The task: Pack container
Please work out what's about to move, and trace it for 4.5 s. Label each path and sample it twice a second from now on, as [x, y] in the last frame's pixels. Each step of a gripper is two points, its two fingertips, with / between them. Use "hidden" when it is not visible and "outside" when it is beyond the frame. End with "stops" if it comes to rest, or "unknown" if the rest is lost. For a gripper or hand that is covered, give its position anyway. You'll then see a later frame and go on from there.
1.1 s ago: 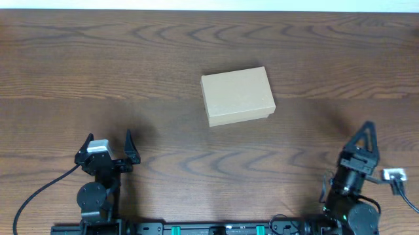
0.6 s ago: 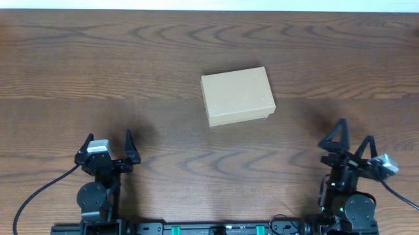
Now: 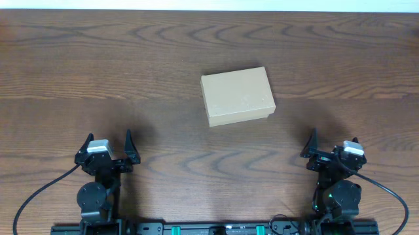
robot's right gripper: [315, 129]/[351, 138] [314, 130]/[352, 137] [308, 132]/[346, 134] [305, 133]/[341, 136] [308, 131]/[345, 135] stops

